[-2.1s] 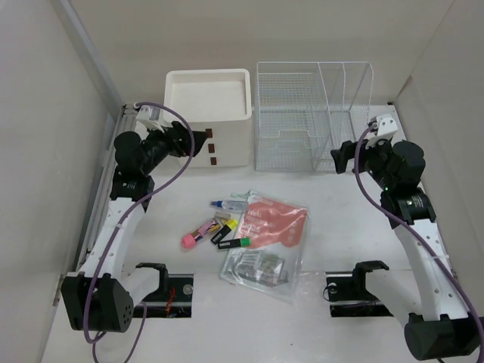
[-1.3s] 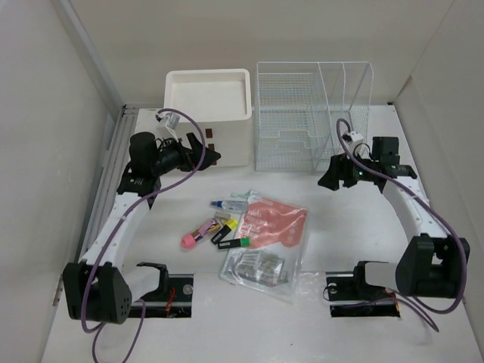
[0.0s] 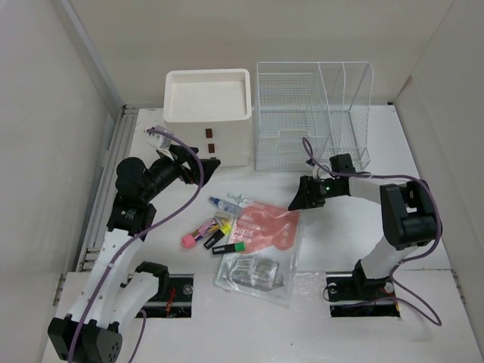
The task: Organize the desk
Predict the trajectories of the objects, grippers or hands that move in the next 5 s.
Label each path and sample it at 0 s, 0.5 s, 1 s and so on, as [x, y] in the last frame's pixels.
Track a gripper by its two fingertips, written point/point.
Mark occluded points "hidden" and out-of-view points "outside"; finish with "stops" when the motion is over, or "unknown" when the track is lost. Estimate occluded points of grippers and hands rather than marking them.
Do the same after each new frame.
clear document pouch with red booklet: [259, 250] [255, 254] [259, 244] [274, 217] [293, 190] [304, 178] [308, 179] [314, 190] [310, 179] [316, 175] [326, 155]
green-capped highlighter: [228, 248] [223, 252] [229, 242] [237, 224] [237, 231] [237, 237] stops
clear glue bottle with blue tip: [226, 206] [225, 206] [224, 205] [222, 199] [221, 194] stops
robot's left gripper: [198, 148]/[219, 160] [203, 154]/[221, 162] [200, 157]/[218, 164] [201, 158]/[219, 165] [204, 154]/[221, 163] [219, 148]/[232, 156] [230, 144]/[239, 156] [248, 163]/[254, 178] [246, 169]/[254, 188] [253, 176]/[260, 195] [251, 177]/[259, 196]
robot's right gripper: [289, 209]/[298, 209] [292, 215]/[294, 215] [297, 209]/[297, 209] [314, 176]/[314, 176] [331, 161]/[331, 161] [336, 156]/[336, 156] [337, 152]/[337, 152] [336, 152]/[336, 152] [337, 145]/[337, 145] [338, 137]/[338, 137] [352, 116]/[352, 116]

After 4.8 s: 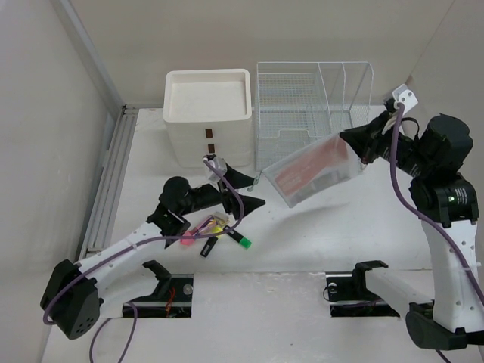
clear document pouch with red booklet: [314, 169] [346, 131] [388, 114] [371, 95] [369, 99] [366, 96] [361, 99] [360, 99] [359, 98] [358, 102] [354, 104]
robot's left gripper: [257, 181]/[264, 199] [248, 176]/[258, 195] [248, 176]/[258, 195] [247, 176]/[257, 195] [245, 175]/[255, 195] stops
robot's right gripper: [341, 131]/[341, 131] [383, 87]/[383, 87] [437, 58]/[437, 58] [415, 50]/[415, 50] [411, 50]/[411, 50] [410, 48]/[410, 48] [398, 57]/[398, 57] [395, 61]/[395, 61] [395, 59]/[395, 59] [392, 69]/[392, 69] [386, 67]/[386, 67]

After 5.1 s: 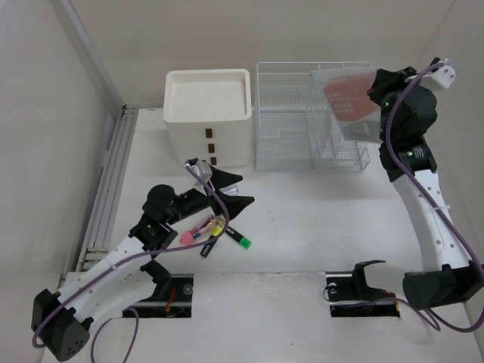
clear document pouch with red booklet: [352, 104] [352, 104] [348, 104] [347, 106] [344, 102] [343, 108] [339, 103] [330, 102] [329, 101] [328, 94] [327, 94]
robot's right gripper: [381, 69]/[381, 69] [379, 69]/[379, 69] [366, 70]/[366, 70] [354, 78]/[354, 78] [352, 67]/[352, 67] [342, 68]/[342, 68] [342, 61]/[342, 61] [338, 60]/[338, 60] [328, 67]/[328, 67] [333, 58]/[333, 58] [331, 61]/[331, 61]

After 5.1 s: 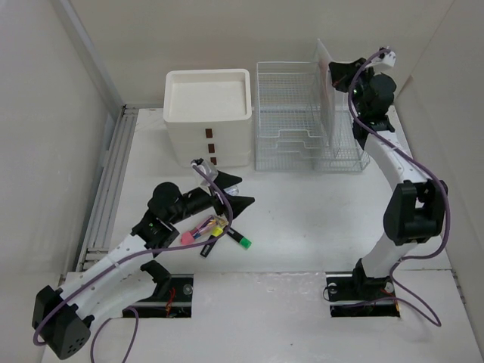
clear document pouch with red booklet: [327, 94] [330, 95] [331, 95] [332, 95] [331, 93] [332, 95] [333, 96] stops
robot's right gripper: [331, 63]/[331, 63] [335, 64]/[335, 64] [341, 66]/[341, 66] [344, 65]/[344, 65] [344, 64]/[344, 64] [341, 63]/[341, 63] [337, 68]/[337, 68] [336, 79]/[346, 77] [342, 60]/[354, 58] [342, 61]/[349, 60] [337, 63]/[347, 61]

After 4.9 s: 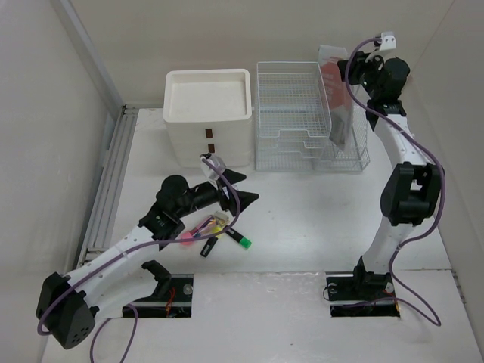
clear document pouch with red booklet: [337, 97] [336, 97] [339, 96] [339, 92] [340, 87] [340, 88] [338, 94] [339, 97] [342, 99] stops
robot's left gripper: [246, 176]/[258, 194] [246, 177]/[257, 195] [246, 177]/[257, 195] [245, 178]/[256, 196] [245, 178]/[256, 196] [245, 178]/[257, 196] [245, 177]/[257, 196] [245, 177]/[257, 196] [243, 176]/[255, 195] [211, 145]/[236, 158] [206, 132]/[229, 133]
robot's right gripper: [338, 62]/[346, 61] [332, 72]/[345, 70] [342, 74]/[342, 74] [340, 75]/[340, 75] [343, 73]/[343, 73] [343, 75]/[343, 75] [340, 82]/[340, 82] [326, 91]/[347, 82] [346, 80]/[374, 70] [337, 117]/[338, 116] [304, 156]/[316, 142]

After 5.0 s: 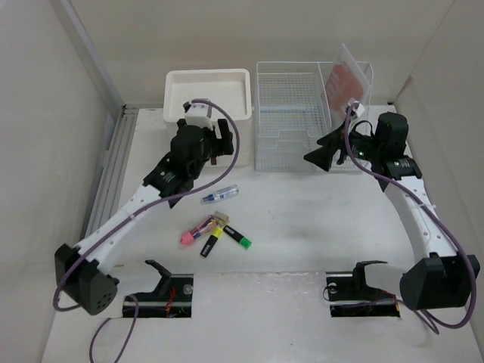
robot's left gripper: [206, 132]/[229, 133] [194, 138]/[213, 139] [197, 142]/[211, 142] [200, 145]/[211, 144] [197, 137]/[209, 136] [199, 138]/[211, 137] [201, 139]/[212, 138] [203, 133]/[214, 132] [207, 133]/[214, 133] [208, 133]/[210, 133] [204, 139]/[206, 139]

